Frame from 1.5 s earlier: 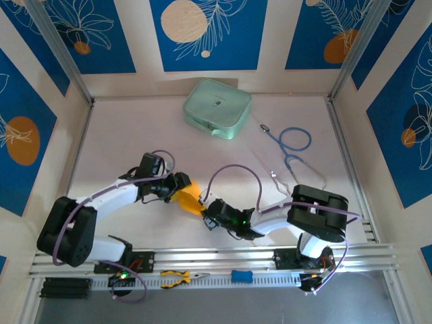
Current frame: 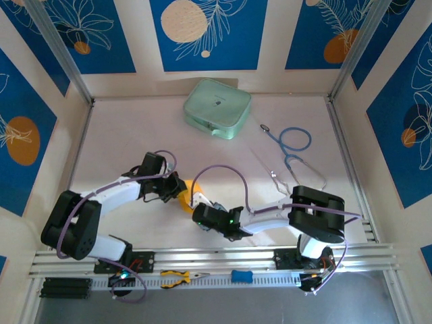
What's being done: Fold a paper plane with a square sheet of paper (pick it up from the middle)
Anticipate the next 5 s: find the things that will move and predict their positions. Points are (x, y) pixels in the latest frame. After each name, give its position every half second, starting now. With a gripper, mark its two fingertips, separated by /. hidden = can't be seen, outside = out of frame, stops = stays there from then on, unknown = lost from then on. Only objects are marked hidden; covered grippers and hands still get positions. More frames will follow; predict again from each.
robot's left gripper: (187, 191)/(187, 190) (187, 191)/(187, 190) (187, 191)/(187, 190) (187, 190)/(187, 190) (187, 190)/(187, 190) (186, 191)/(188, 189) (175, 190)/(184, 183) (177, 188)/(182, 184) (191, 194)/(193, 192) (193, 196)/(194, 196) (187, 193)/(196, 187)
robot's right gripper: (201, 212)/(206, 206) (202, 211)/(207, 206) (205, 211)/(209, 206) (203, 211)/(208, 206) (204, 209)/(207, 206) (205, 208)/(206, 206) (203, 209)/(204, 209) (202, 209)/(203, 209) (210, 205)/(211, 205) (205, 206)/(208, 205) (205, 209)/(207, 208)

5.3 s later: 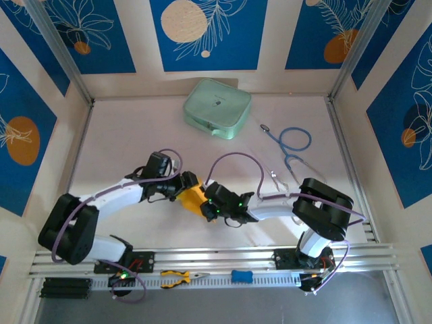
robot's left gripper: (186, 193)/(198, 184) (191, 192)/(194, 190) (192, 192)/(192, 192) (192, 192)/(192, 191) (192, 192)/(192, 191) (187, 193)/(193, 189) (177, 187)/(186, 181) (182, 189)/(184, 187) (194, 185)/(194, 185) (194, 187)/(195, 186) (192, 191)/(192, 190)

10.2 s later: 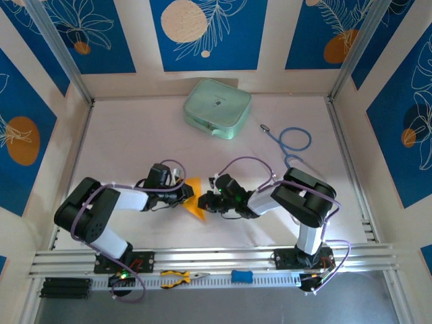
robot's left gripper: (195, 195)/(195, 194) (194, 194)/(197, 192) (186, 200)/(187, 200) (185, 203)/(185, 203) (184, 204)/(185, 203) (187, 197)/(188, 196) (193, 192)/(194, 191) (195, 194)/(196, 194) stops
robot's right gripper: (198, 204)/(198, 204) (198, 204)/(198, 204) (198, 204)/(198, 204) (198, 204)/(198, 204) (198, 204)/(198, 204) (198, 204)/(198, 204) (198, 204)/(198, 204) (197, 204)/(197, 204) (198, 209)/(200, 209) (200, 212)/(201, 213) (202, 216)/(203, 216)

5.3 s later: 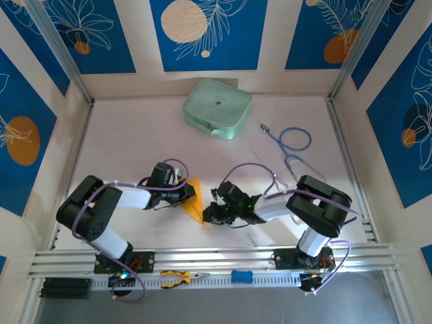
robot's right gripper: (203, 219)/(204, 219) (203, 220)/(205, 220) (204, 222)/(206, 222) (205, 225)/(206, 225) (205, 226)/(206, 227) (213, 230)/(215, 230) (196, 208)/(197, 208) (195, 212)/(196, 212) (194, 218)/(195, 218) (199, 227)/(199, 227) (207, 225)/(207, 225)

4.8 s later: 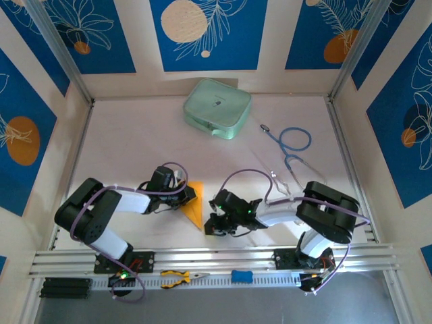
robot's left gripper: (196, 196)/(196, 195) (193, 196)/(194, 195) (193, 195)/(194, 195) (193, 195)/(193, 195) (196, 186)/(196, 186) (195, 196)/(196, 196) (192, 195)/(193, 194) (185, 184)/(186, 184) (176, 176)/(176, 176) (192, 187)/(192, 187) (192, 192)/(192, 192)
robot's right gripper: (206, 232)/(206, 232) (200, 209)/(200, 209) (193, 207)/(194, 207) (192, 208)/(192, 209) (196, 210)/(196, 210) (198, 209)/(198, 210) (198, 209)/(199, 210) (198, 209)/(199, 210) (199, 210)/(199, 210) (199, 209)/(199, 210) (196, 202)/(196, 202)

